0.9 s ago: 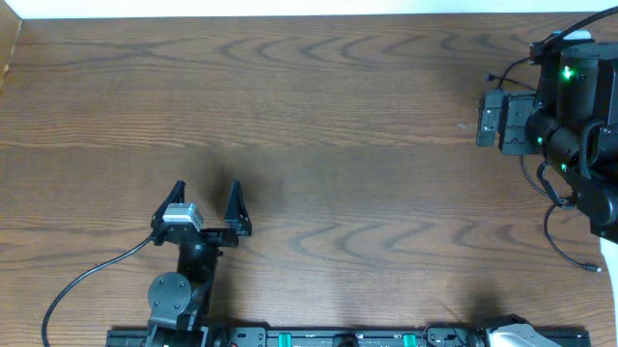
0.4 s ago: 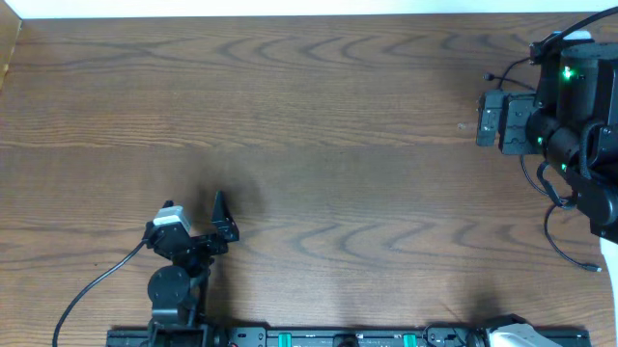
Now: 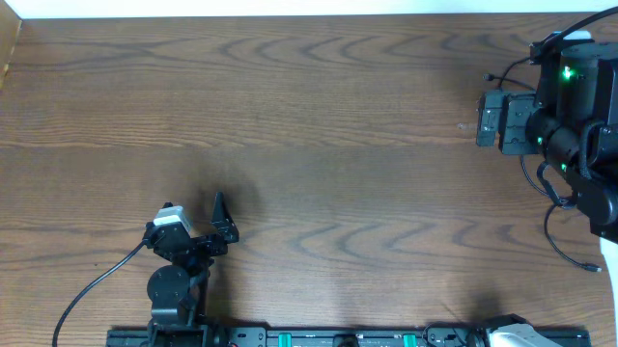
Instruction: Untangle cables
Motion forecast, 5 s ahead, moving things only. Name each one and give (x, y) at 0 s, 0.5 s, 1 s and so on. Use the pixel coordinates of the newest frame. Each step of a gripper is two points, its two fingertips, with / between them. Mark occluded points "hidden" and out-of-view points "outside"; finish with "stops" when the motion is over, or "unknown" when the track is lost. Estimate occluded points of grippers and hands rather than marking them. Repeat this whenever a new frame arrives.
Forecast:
robot's right gripper: (483, 102)/(557, 100) (483, 102)/(557, 100) (483, 120)/(556, 117) (477, 94)/(550, 92) (476, 45)/(550, 43) (475, 97)/(542, 95) (499, 140)/(564, 146) (486, 161)/(545, 166) (478, 173)/(534, 175) (476, 184)/(530, 188) (469, 191)/(520, 195)

